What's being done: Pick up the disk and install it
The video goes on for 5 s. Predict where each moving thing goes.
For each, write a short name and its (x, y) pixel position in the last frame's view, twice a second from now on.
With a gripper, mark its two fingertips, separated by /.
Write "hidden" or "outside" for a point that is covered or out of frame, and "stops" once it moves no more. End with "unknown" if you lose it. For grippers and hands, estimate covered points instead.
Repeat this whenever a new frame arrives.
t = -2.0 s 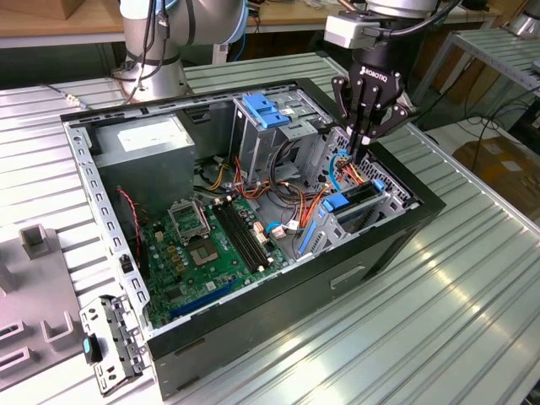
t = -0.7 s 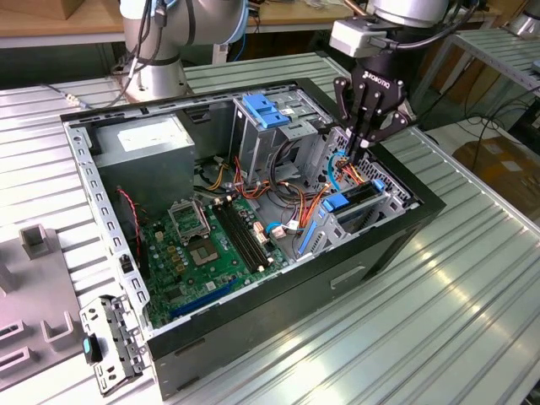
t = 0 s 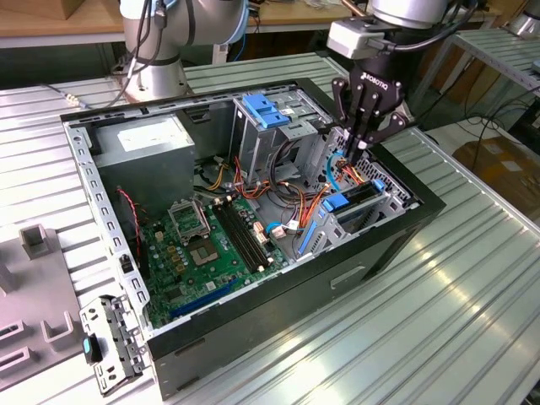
gripper: (351, 155)/(354, 157) (349, 158)/(352, 161) (355, 167)/(357, 169) stops

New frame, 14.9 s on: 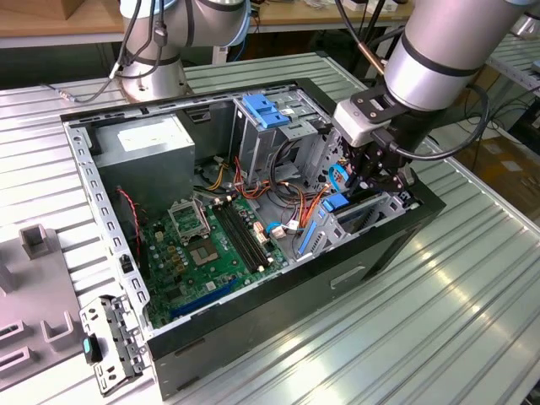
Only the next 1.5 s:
gripper: (353, 185)/(356, 188) (353, 183)/(358, 189) (357, 174)/(363, 181) (359, 174)/(362, 178)

